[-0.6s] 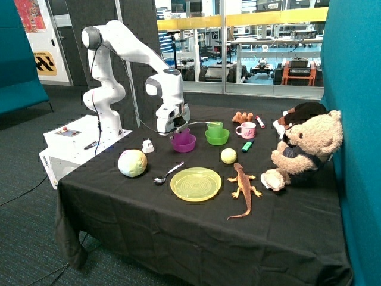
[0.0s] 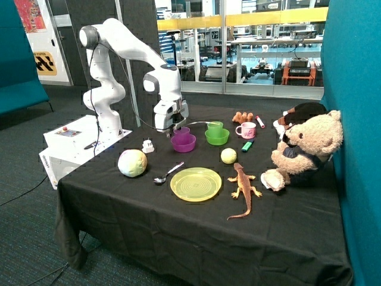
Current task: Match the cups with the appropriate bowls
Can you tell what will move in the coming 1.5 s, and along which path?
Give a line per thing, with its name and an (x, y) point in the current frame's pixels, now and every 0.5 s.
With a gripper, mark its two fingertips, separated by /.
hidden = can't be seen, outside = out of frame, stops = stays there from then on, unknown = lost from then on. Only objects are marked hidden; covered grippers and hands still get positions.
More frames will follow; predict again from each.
gripper: (170, 136)/(178, 130) (167, 128)/(176, 123) (159, 121)/(167, 116) (154, 118)/(162, 113)

